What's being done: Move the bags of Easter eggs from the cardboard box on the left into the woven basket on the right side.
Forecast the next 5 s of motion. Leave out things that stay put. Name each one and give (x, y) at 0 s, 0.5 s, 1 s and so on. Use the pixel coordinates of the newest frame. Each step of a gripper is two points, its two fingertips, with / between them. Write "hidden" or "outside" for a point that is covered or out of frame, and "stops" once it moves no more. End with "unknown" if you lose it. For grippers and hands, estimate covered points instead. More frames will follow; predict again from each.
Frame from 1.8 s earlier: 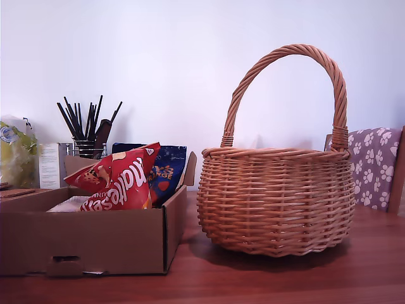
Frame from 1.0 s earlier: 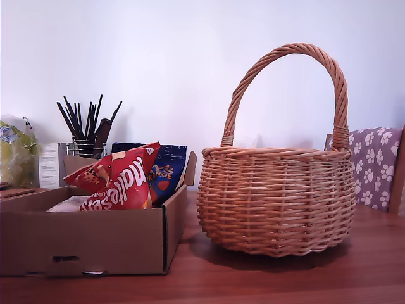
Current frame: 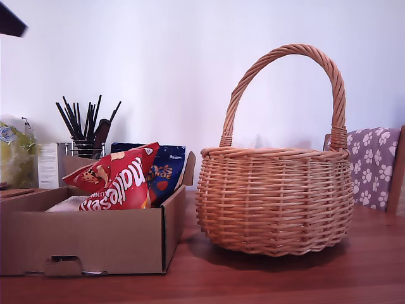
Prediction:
red Maltesers bag: (117, 189) (117, 189) (117, 189) (117, 190) (131, 170) (163, 116) (211, 120) (259, 124) hidden hidden hidden
left gripper: (25, 33)/(23, 30) (68, 105)/(64, 99) (110, 177)/(104, 169) (119, 194)/(115, 186) (131, 171)/(129, 165) (163, 108)/(159, 105) (210, 110)/(206, 108) (256, 112)/(252, 111) (270, 116)/(260, 115) (244, 102)/(238, 101) (157, 105)/(154, 103)

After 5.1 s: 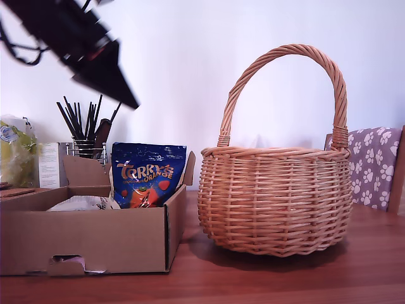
blue Terry's bag: (146, 189) (146, 189) (146, 188) (147, 185) (145, 167) (187, 39) (284, 65) (281, 104) (279, 142) (282, 167) (282, 167)
white Galaxy bag: (82, 215) (82, 215) (82, 215) (79, 213) (72, 208) (77, 217) stops
left gripper: (137, 106)/(135, 105) (146, 145)/(138, 142) (152, 176)/(141, 172) (151, 180)/(144, 176) (149, 164)/(146, 161) (192, 29)/(187, 29) (284, 64)/(278, 65) (284, 106)/(274, 107) (283, 148)/(269, 149) (286, 139)/(263, 145) (239, 101)/(228, 102)

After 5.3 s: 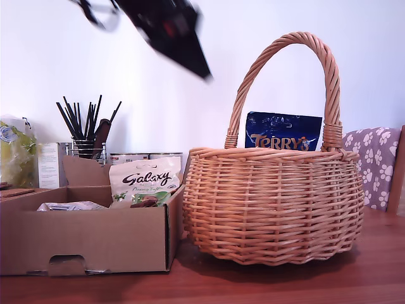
white Galaxy bag: (77, 217) (77, 217) (77, 217) (77, 218) (77, 219) (79, 218) (86, 192) (118, 115) (196, 71) (261, 95) (270, 100)
left gripper: (210, 78)/(208, 77) (131, 98)/(127, 98) (88, 137)/(72, 137) (93, 190)/(58, 190) (92, 225)/(48, 225) (81, 230)/(53, 229) (87, 195)/(69, 196) (126, 101)/(98, 114) (195, 52)/(175, 74) (262, 81)/(243, 100) (276, 91)/(246, 113)

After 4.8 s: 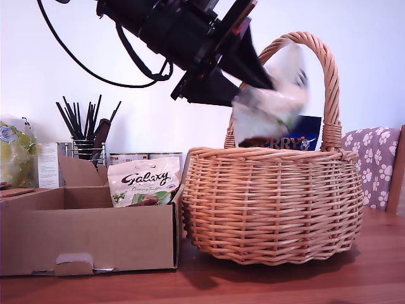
white Galaxy bag: (146, 193) (146, 193) (146, 193) (146, 193) (145, 193) (139, 192) (133, 193) (127, 196) (141, 156) (185, 59) (239, 87)
left gripper: (273, 88)/(252, 106) (279, 96)/(237, 123) (163, 91)/(154, 92) (157, 123)/(148, 123) (151, 156)/(141, 154) (144, 179)/(134, 176) (148, 195)/(136, 190) (140, 218)/(130, 209) (157, 174)/(149, 169) (209, 68)/(200, 68) (261, 101)/(248, 105)

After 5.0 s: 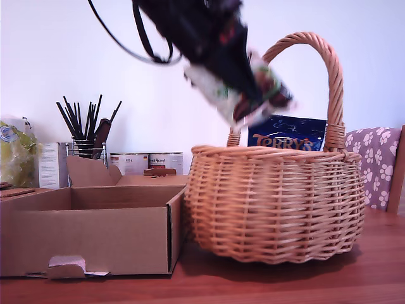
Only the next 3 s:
blue Terry's bag: (284, 167) (294, 167) stops
white Galaxy bag: (239, 87) (234, 130) (232, 144) stops
cardboard box: (96, 224) (87, 224) stops
left gripper: (261, 101)/(248, 105) (255, 154)/(237, 152) (255, 153)/(225, 149) (213, 81)/(200, 88) (136, 72)/(133, 73) (13, 76)/(9, 77) outside

